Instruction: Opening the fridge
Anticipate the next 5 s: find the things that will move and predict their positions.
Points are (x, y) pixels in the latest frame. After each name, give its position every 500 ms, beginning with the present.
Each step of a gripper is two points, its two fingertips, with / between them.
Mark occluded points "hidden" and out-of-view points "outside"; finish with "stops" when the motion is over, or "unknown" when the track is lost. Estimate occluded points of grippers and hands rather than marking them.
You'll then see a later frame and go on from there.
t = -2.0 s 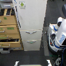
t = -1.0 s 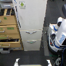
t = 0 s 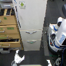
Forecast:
robot's right gripper: (20, 51)/(24, 55) (20, 44)/(24, 47) (18, 33)/(22, 35) (15, 26)/(20, 27) (15, 22)/(20, 23) (16, 19)/(21, 19) (14, 15)/(19, 15) (17, 19)/(19, 19) (18, 20)/(19, 21) (17, 21)/(18, 21) (18, 23)/(19, 23)

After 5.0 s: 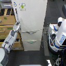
white fridge door: (30, 15) (29, 16) (29, 19) (33, 22) (38, 23) (43, 24) (49, 25) (53, 23) (56, 21) (58, 19) (58, 19)
robot's right gripper: (18, 23)/(19, 23) (14, 25)/(15, 26) (8, 30)/(8, 30) (3, 41)/(3, 43) (10, 44)/(12, 47) (19, 34)/(22, 37) (32, 27)/(36, 30) (46, 24)/(49, 29) outside outside (53, 49)/(55, 59)

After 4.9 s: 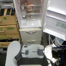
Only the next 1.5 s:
robot's right gripper: (56, 48)/(57, 58) (44, 48)/(45, 56) (30, 44)/(32, 49) (14, 47)/(17, 50)

